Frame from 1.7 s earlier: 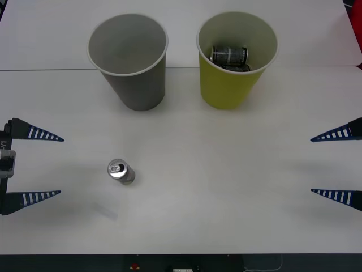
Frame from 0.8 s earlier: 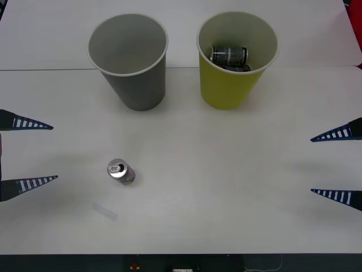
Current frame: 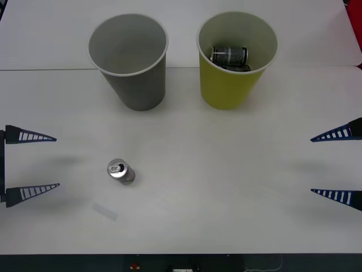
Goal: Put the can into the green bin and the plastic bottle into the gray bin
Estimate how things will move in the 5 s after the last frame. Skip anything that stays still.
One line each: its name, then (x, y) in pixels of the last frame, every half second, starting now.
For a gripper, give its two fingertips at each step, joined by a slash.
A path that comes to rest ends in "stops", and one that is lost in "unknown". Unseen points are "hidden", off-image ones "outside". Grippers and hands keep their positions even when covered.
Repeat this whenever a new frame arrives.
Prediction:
black drink can: (122, 172) (122, 172) (122, 172) (122, 172) (122, 172) (122, 171) (121, 171) (121, 167) (124, 160) (135, 147) (146, 129)
robot's left gripper: (59, 181)/(56, 140) (76, 191)/(72, 152) (96, 192)/(90, 156) (116, 190)/(108, 155) (131, 186)/(122, 153) (136, 179)/(129, 157) (133, 169)/(132, 167) (132, 169)/(132, 167) (134, 158)/(133, 156) (148, 147)/(147, 145) (162, 133)/(160, 131)

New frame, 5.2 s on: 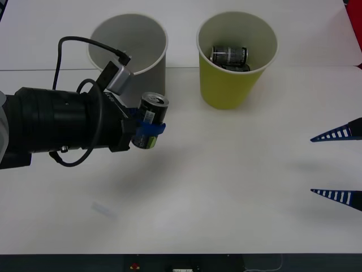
black drink can: (150, 121) (176, 78) (197, 53) (213, 55) (228, 57) (238, 63) (238, 67) stops
robot's left gripper: (163, 122)/(162, 120) (180, 83)/(178, 80) (219, 45)/(217, 43) (253, 26)/(251, 24) (257, 29)/(250, 21) (258, 40)/(233, 8) (219, 63)/(199, 25) (168, 107)/(156, 63) (126, 138)/(120, 92) (89, 166)/(88, 118) (71, 182)/(71, 135)

